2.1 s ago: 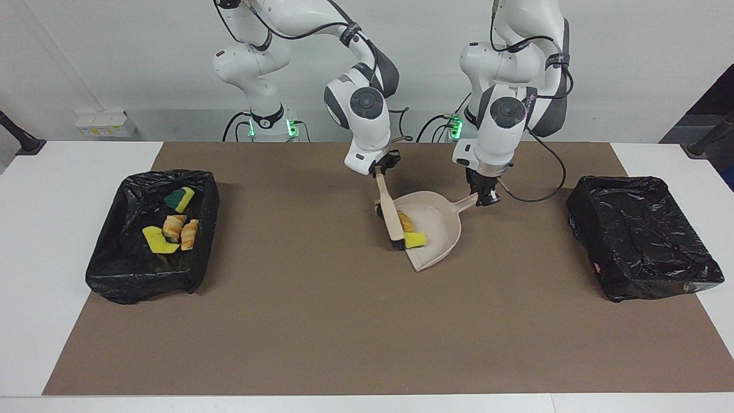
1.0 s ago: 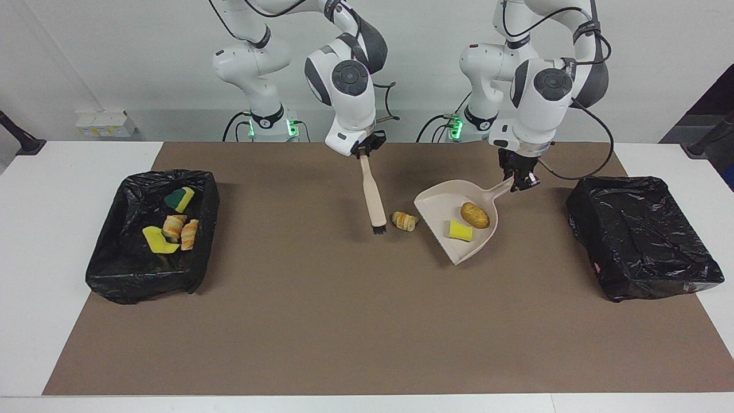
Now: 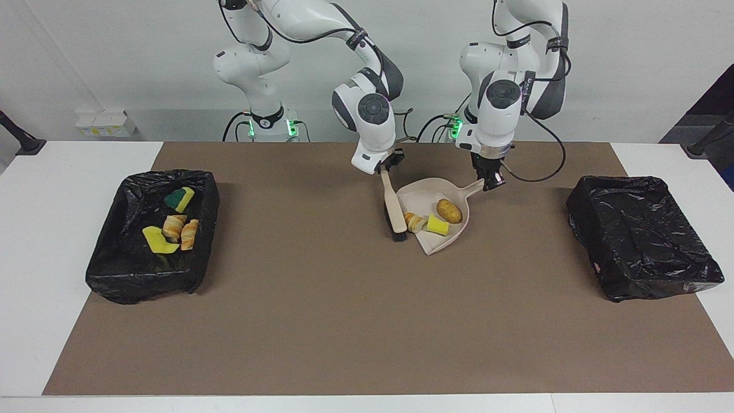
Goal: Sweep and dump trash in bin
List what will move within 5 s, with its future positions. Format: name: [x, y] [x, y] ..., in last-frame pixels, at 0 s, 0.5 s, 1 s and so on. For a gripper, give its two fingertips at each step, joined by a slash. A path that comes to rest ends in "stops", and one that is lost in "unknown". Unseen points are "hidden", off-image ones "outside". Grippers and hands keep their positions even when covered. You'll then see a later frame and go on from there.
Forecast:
beige hand brush: [392, 205] [398, 198] [404, 191] [398, 178] stops
beige dustpan: [435, 211] [447, 218] [458, 225] [497, 227] [537, 227] [582, 220] [632, 213] [687, 198] [698, 200] [691, 206] [699, 203]
brown potato: [448, 211] [460, 216] [472, 221] [509, 221] [546, 219] [587, 212] [632, 205] [689, 190] [703, 197] [641, 214] [632, 212]
yellow sponge piece: [437, 226] [454, 234] [471, 242] [512, 243] [555, 241] [601, 234] [649, 224] [704, 210] [711, 216] [663, 228] [657, 228]
small striped croissant: [414, 221] [430, 227] [447, 232] [486, 237] [527, 240] [574, 237] [623, 231] [676, 217] [679, 219] [632, 226] [623, 228]
robot's left gripper: [481, 183]/[486, 190] [481, 186]/[488, 193] [500, 187]/[507, 194] [523, 182]/[532, 188] [561, 171]/[573, 176] [587, 163]/[600, 167] [613, 159]/[626, 162] [690, 136]/[704, 137] [729, 143]/outside outside outside
robot's right gripper: [378, 172]/[385, 171] [398, 168]/[405, 166] [394, 158]/[402, 156] [386, 139]/[393, 139] [391, 141]/[398, 141] [394, 146]/[401, 145] [394, 146]/[401, 146] [390, 146]/[402, 145] [373, 143]/[395, 144] [318, 138]/[350, 140] [249, 133]/[286, 137]

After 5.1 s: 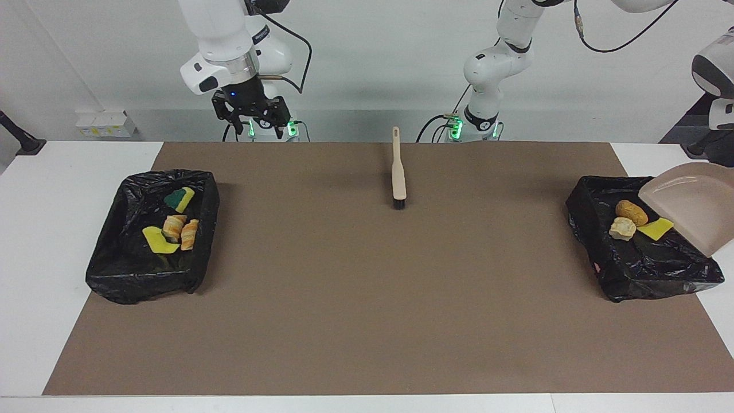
beige dustpan: [700, 203] [705, 209] [701, 225] [635, 251] [522, 262] [423, 280] [393, 277] stops
robot's left gripper: outside outside outside [640, 186]/[656, 188] [506, 195]/[519, 196] [417, 221]/[428, 222] [396, 220]/[407, 222] [388, 222]/[399, 222] [390, 223]/[420, 223] [455, 223]/[487, 219] [520, 193]/[554, 191]
robot's right gripper: [242, 132]/[279, 137] [211, 138]/[250, 146] [198, 137]/[236, 145] stops

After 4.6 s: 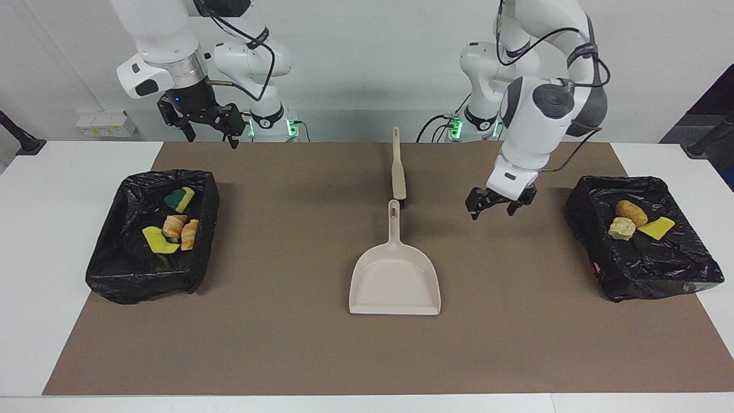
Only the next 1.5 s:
robot's left gripper: [477, 217]/[510, 213] [534, 184]/[568, 182] [572, 169]/[609, 168] [587, 151]/[626, 150]

